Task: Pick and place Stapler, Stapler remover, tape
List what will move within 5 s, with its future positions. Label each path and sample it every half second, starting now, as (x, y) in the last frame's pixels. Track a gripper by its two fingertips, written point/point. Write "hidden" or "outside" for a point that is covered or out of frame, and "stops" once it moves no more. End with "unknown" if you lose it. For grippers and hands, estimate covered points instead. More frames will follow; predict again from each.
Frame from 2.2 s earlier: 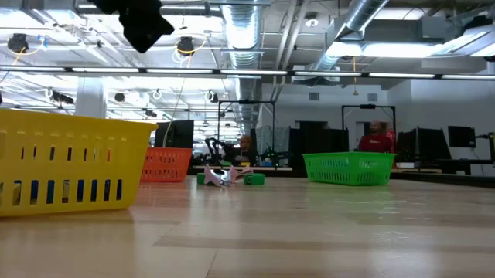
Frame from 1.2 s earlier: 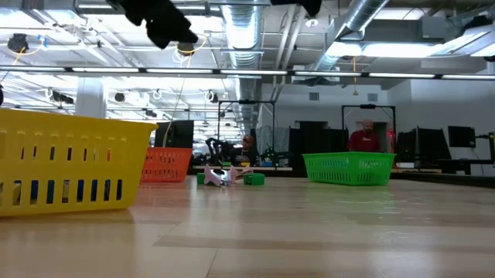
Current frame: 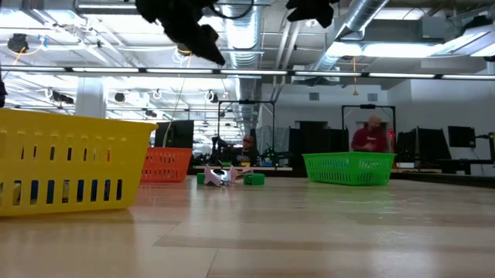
lilac staple remover: (216, 176) (216, 176) (216, 176) (216, 176) (218, 177) (219, 178) (219, 178) (219, 178) (224, 166) (230, 105) (218, 97)
robot's left gripper: (223, 62)/(213, 54) (228, 108)/(211, 110) (223, 143)/(204, 144) (217, 162)/(198, 166) (214, 165)/(203, 169) (221, 162)/(211, 165) (217, 167)/(211, 169) (213, 170)/(212, 170) (218, 158)/(218, 158) (222, 98)/(222, 98) (209, 92)/(209, 92)
robot's right gripper: (286, 9)/(287, 20) (294, 3)/(295, 13) (303, 7)/(303, 16) outside outside outside outside outside outside outside outside

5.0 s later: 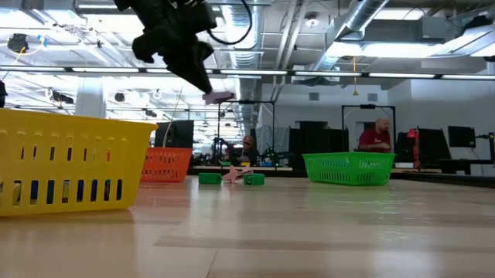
lilac staple remover: (218, 97) (199, 95) (180, 93) (165, 92) hidden hidden hidden hidden hidden hidden hidden
robot's left gripper: (209, 92)/(209, 92) (196, 70)/(196, 70) (173, 62)/(173, 62) (149, 95)/(149, 95) (125, 128)/(125, 128) (128, 128)/(127, 127) (139, 125)/(135, 123) (165, 99)/(158, 93) (193, 69)/(187, 60) (220, 82)/(210, 77) (228, 121)/(215, 120)

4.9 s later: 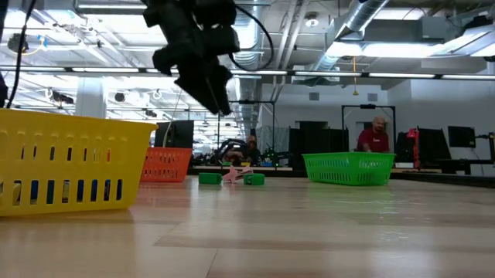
green tape dispenser: (210, 178) (210, 178) (210, 178) (209, 178) (208, 178) (211, 168) (222, 119) (213, 56) (165, 39) (79, 84) (56, 106)
robot's left gripper: (227, 113)/(216, 112) (228, 144)/(213, 147) (226, 162)/(207, 166) (221, 178)/(204, 183) (218, 179)/(207, 182) (216, 180)/(210, 181) (229, 122)/(224, 123) (225, 55)/(219, 55) (185, 14)/(172, 12) (94, 77)/(73, 72) (69, 111)/(44, 107)

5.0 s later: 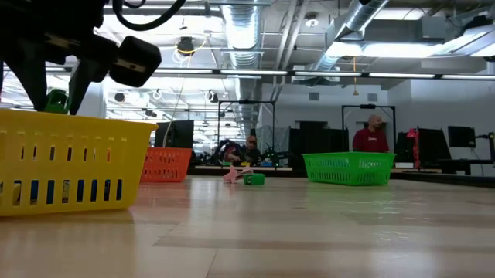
robot's left gripper: (69, 111)/(44, 107) (86, 111)/(32, 101) (158, 74)/(131, 62) (205, 68)/(199, 59) (227, 58)/(227, 50) (241, 90)/(240, 84) (245, 113)/(239, 112) (242, 146)/(234, 148) (237, 146)/(230, 151) (234, 160)/(229, 165) (233, 169)/(229, 173)
robot's right gripper: outside outside outside outside outside (315, 4)/(315, 12) stops

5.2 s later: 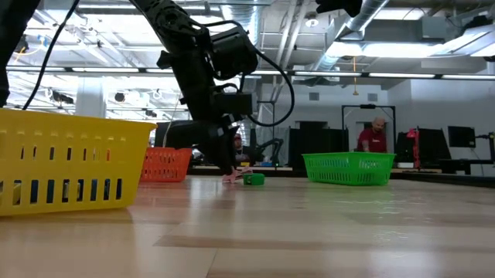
pink staple remover: (236, 175) (233, 176) (233, 166) (236, 133) (227, 85) (209, 43) (172, 91) (148, 129) hidden hidden hidden
robot's left gripper: (233, 169)/(230, 173) (233, 171)/(232, 172) (233, 169)/(233, 169) (241, 115)/(241, 116) (233, 80)/(233, 80) (207, 35)/(207, 35) (177, 79)/(177, 79) (145, 126)/(145, 126) (149, 129)/(149, 129) (150, 129)/(148, 130) (157, 122)/(155, 123)

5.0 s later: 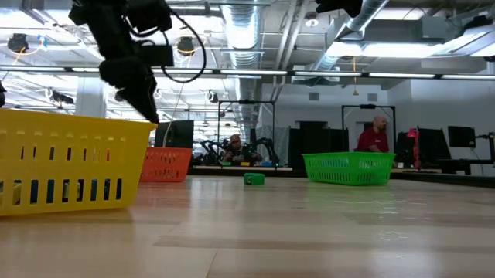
robot's left gripper: (157, 122)/(155, 123) (182, 75)/(183, 72) (184, 66)/(185, 62) (184, 66)/(186, 62) (184, 66)/(185, 62) (184, 66)/(185, 62) (184, 66)/(186, 62) stops
robot's right gripper: (315, 3)/(316, 11) (315, 4)/(316, 12) (310, 11)/(311, 19) (289, 48)/(289, 53) (280, 51)/(281, 55) (281, 64)/(282, 68) (292, 50)/(294, 56) (305, 42)/(306, 49) (292, 62)/(295, 75) (260, 93)/(267, 104) (245, 132)/(255, 137)

